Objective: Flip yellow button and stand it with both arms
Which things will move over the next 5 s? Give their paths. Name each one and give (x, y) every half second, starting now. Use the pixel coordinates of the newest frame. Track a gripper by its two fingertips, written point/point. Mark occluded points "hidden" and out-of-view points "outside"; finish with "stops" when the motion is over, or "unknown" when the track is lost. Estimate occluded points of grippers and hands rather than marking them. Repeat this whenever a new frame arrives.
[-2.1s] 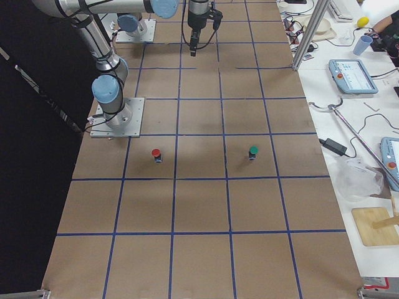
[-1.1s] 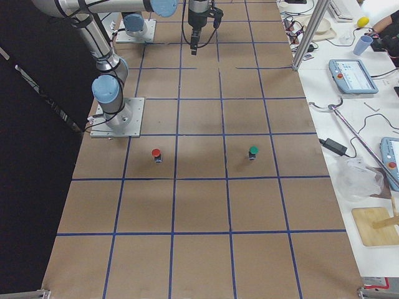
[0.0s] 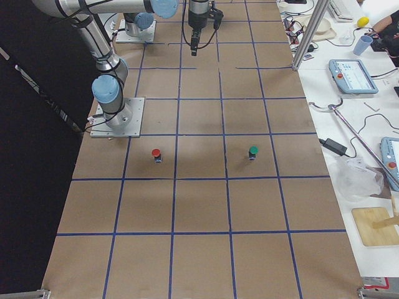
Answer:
robot's left gripper: outside/(203, 3) (201, 3)/(197, 8) (199, 5)/(196, 10) (198, 6)/(195, 11) (198, 6)/(195, 11) (197, 7)/(196, 10) (198, 5)/(196, 8) (199, 12)/(197, 13) (202, 18)/(202, 16) (202, 14)/(202, 10) (202, 13)/(204, 8)
robot's right gripper: (197, 43)/(194, 55) (197, 43)/(194, 55) (195, 42)/(193, 55) (196, 43)/(190, 54) (202, 35)/(189, 45) (205, 28)/(190, 39) (206, 26)/(192, 37) (211, 24)/(194, 33) (210, 21)/(192, 29) (213, 19)/(195, 25) (214, 15)/(195, 20)

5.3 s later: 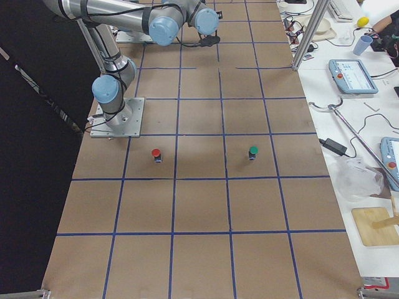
robot's left gripper: (200, 10)/(203, 4) (197, 4)/outside (197, 3)/outside (197, 2)/outside (197, 2)/outside (197, 2)/outside (197, 2)/outside (196, 3)/outside (197, 3)/outside outside (219, 3)/outside
robot's right gripper: (214, 16)/(195, 21) (217, 19)/(198, 20) (213, 15)/(194, 15) (210, 9)/(190, 9) (206, 6)/(187, 6) (203, 5)/(186, 5) (200, 5)/(190, 5) (200, 4)/(191, 4) (201, 4)/(192, 4) (200, 14)/(191, 15) (195, 37)/(187, 40)

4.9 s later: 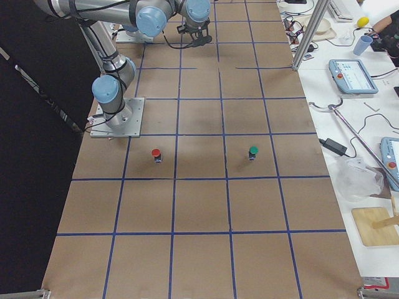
yellow push button: hidden hidden hidden (201, 93) (206, 111) (211, 130) (212, 139) (211, 144) (211, 150) (208, 149) (207, 149)
robot's left gripper: (218, 2)/outside (221, 5)/outside outside/(225, 1) outside outside outside outside stops
robot's right gripper: (196, 30)/(188, 33) (195, 56)/(189, 61) (201, 72)/(199, 79) (205, 90)/(208, 97) (206, 110)/(212, 115) (209, 123)/(217, 126) (208, 140)/(216, 141) (208, 144)/(216, 144) (207, 145)/(216, 145) (205, 145)/(213, 145) (203, 146)/(211, 146)

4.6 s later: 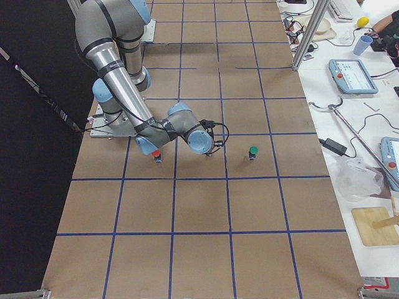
robot's right gripper: (205, 145)/(213, 145) (203, 146)/(212, 146) (199, 145)/(216, 146) (200, 140)/(219, 144) (200, 117)/(217, 128) (203, 96)/(211, 112) (203, 78)/(203, 93) (202, 60)/(196, 73) (199, 49)/(194, 61) (206, 42)/(201, 54) (206, 43)/(201, 55)

